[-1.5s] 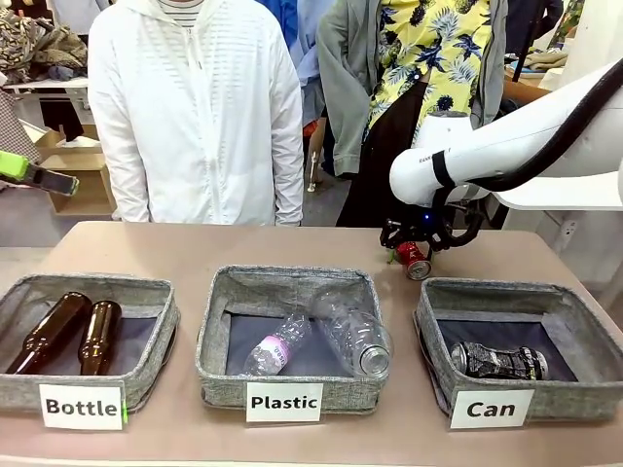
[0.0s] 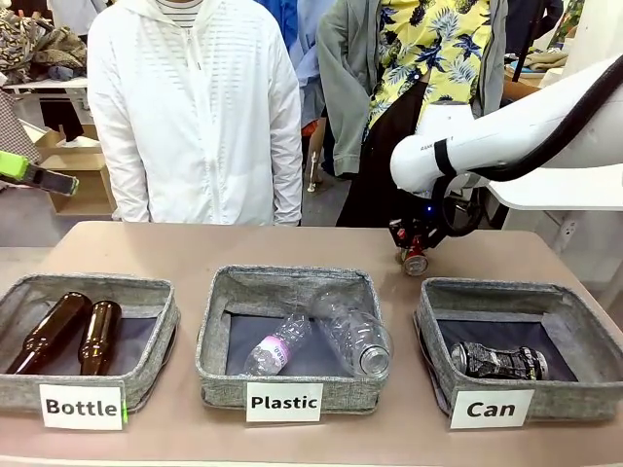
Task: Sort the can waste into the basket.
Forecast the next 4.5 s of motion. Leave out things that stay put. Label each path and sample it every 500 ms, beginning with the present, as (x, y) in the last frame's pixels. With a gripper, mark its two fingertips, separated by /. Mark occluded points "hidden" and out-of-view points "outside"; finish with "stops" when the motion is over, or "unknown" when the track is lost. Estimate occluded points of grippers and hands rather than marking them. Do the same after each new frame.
red drink can: (412, 256) (465, 260) (519, 265) (539, 284) (508, 324) (502, 335) (504, 339) stops
robot's right gripper: (414, 262)/(404, 261) (444, 188)/(436, 189) (511, 249)/(513, 252) (539, 279)/(547, 287) (532, 276)/(546, 289) (525, 265)/(547, 284) (498, 236)/(516, 229) (498, 200)/(524, 164) (500, 207)/(525, 174) (500, 207)/(524, 175)

